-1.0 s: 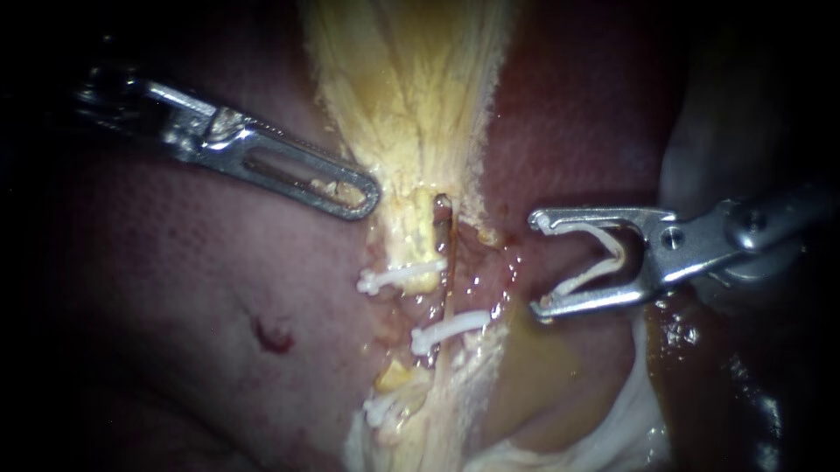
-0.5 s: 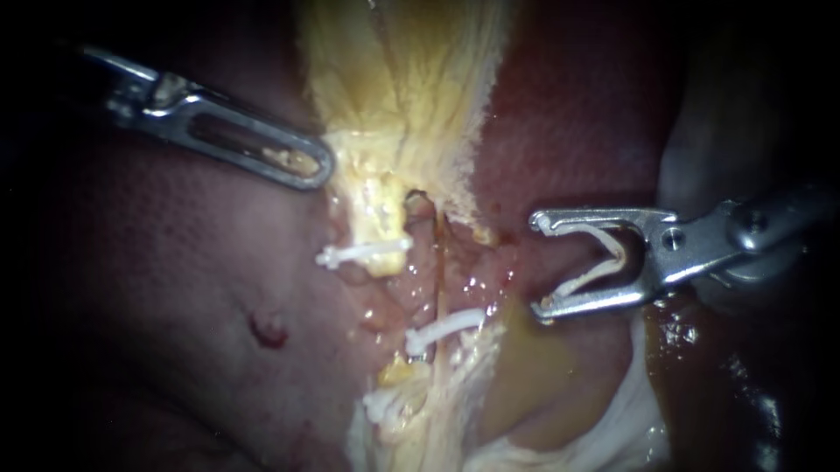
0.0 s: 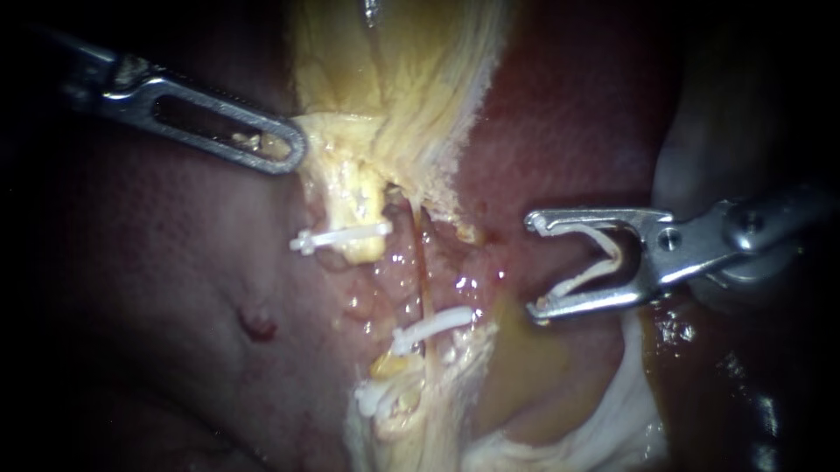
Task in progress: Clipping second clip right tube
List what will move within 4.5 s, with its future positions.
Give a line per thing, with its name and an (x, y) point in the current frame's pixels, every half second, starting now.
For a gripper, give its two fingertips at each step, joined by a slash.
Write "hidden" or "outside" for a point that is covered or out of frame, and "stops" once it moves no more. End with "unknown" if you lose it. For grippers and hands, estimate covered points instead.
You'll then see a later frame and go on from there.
white surgical clip: (580, 260) (522, 282) (488, 296) (472, 303) (448, 313) (436, 326) (436, 341) (436, 356) (440, 352) (440, 335)
closed white surgical clip: (433, 326) (434, 326) (434, 326) (434, 326) (437, 326) (433, 336) (432, 344) (431, 352) stops
right gripper: (528, 220)/(530, 313) (474, 244)/(478, 334) (448, 262)/(445, 345) (436, 270)/(427, 346) (408, 281)/(406, 357) (395, 295)/(395, 368) (390, 312)/(396, 385) (385, 329)/(396, 402) (387, 332)/(398, 392) (387, 327)/(391, 356)

